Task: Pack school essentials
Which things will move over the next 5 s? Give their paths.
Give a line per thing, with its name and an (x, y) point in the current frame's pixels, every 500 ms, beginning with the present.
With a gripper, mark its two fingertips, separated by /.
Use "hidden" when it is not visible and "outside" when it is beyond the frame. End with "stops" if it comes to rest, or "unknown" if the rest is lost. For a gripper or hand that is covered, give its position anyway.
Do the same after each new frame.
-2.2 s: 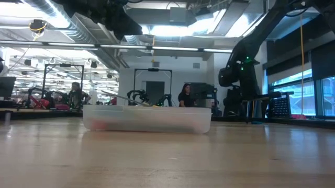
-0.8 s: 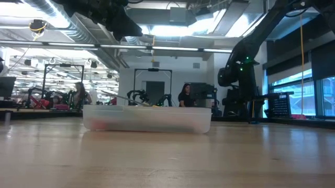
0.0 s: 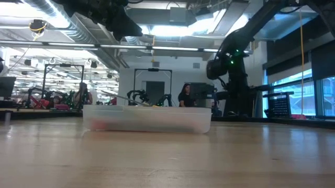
blue eraser: (242, 115) (210, 92) (176, 65) (163, 74) hidden hidden hidden hidden hidden hidden hidden
robot's left gripper: (142, 34)/(141, 31) (137, 33)/(136, 31) (122, 28)/(121, 24) (120, 16)/(117, 12) (118, 12)/(114, 6) (118, 12)/(114, 6) (116, 30)/(115, 25) (108, 60)/(109, 57) (101, 92)/(104, 91) (98, 97)/(100, 94) (99, 96)/(99, 93)
robot's right gripper: (243, 117)/(248, 116) (214, 95)/(217, 95) (179, 62)/(178, 64) (166, 78)/(166, 79) (169, 107)/(168, 107) (169, 108)/(168, 108) (168, 81)/(170, 84) (188, 69)/(192, 69) (212, 101)/(215, 100) (203, 111)/(205, 112) (200, 111)/(203, 113)

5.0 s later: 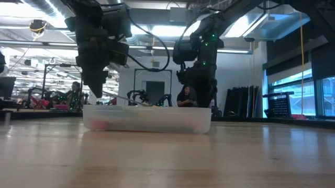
translucent pencil box with orange lid: (147, 119) (148, 119) (152, 116) (154, 108) (157, 113) (160, 118) stops
robot's left gripper: (99, 96)/(99, 93) (98, 108)/(99, 106) (99, 110)/(100, 108) (99, 112)/(100, 109) (101, 111)/(102, 108) (104, 110)/(105, 107) (104, 110)/(104, 108) (108, 89)/(108, 86) (86, 99)/(88, 98) (92, 111)/(94, 110) (96, 115)/(99, 114)
robot's right gripper: (200, 111)/(203, 113) (199, 121)/(202, 123) (191, 119)/(193, 120) (188, 104)/(188, 105) (190, 114)/(189, 114) (184, 122)/(182, 121) (179, 124)/(176, 123) stops

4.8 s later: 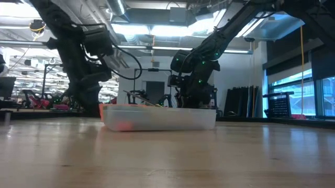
translucent pencil box with orange lid: (158, 118) (159, 118) (161, 116) (166, 112) (170, 111) (170, 106) (171, 102) (173, 98) (175, 96) (178, 99) (183, 112)
robot's left gripper: (95, 115)/(97, 114) (99, 114)/(101, 113) (103, 111)/(104, 112) (110, 102)/(110, 102) (111, 99)/(110, 99) (115, 88)/(114, 88) (121, 82)/(120, 82) (124, 73)/(122, 73) (123, 70)/(119, 70) (128, 72)/(124, 71) (140, 57)/(138, 55)
robot's right gripper: (177, 122)/(175, 121) (178, 122)/(175, 121) (179, 123)/(177, 121) (181, 121)/(179, 118) (181, 115)/(179, 113) (182, 107)/(180, 104) (186, 93)/(184, 92) (194, 91)/(190, 90) (206, 83)/(201, 83) (210, 69)/(206, 70) (208, 55)/(206, 60)

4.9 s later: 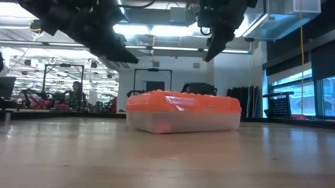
robot's left gripper: (137, 62)/(135, 61) (139, 49)/(136, 46) (135, 75)/(135, 75) (135, 93)/(135, 93) (136, 98)/(136, 98) (140, 99)/(140, 99) (129, 57)/(129, 57) (96, 23)/(96, 23) (73, 16)/(73, 16) (74, 19)/(74, 19) (82, 37)/(82, 37)
robot's right gripper: (208, 58)/(206, 61) (208, 44)/(205, 51) (202, 56)/(202, 56) (210, 85)/(210, 85) (218, 100)/(218, 100) (214, 103)/(214, 103) (199, 55)/(199, 55) (230, 23)/(230, 23) (252, 26)/(252, 26) (265, 28)/(265, 28) (259, 49)/(259, 49)

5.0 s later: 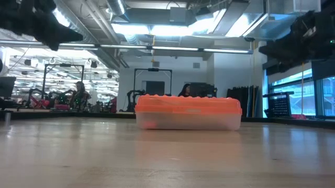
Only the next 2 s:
robot's left gripper: (82, 37)/(82, 37) (89, 55)/(89, 55) (89, 58)/(89, 58) stops
robot's right gripper: (259, 49)/(259, 49) (256, 61)/(255, 61) stops

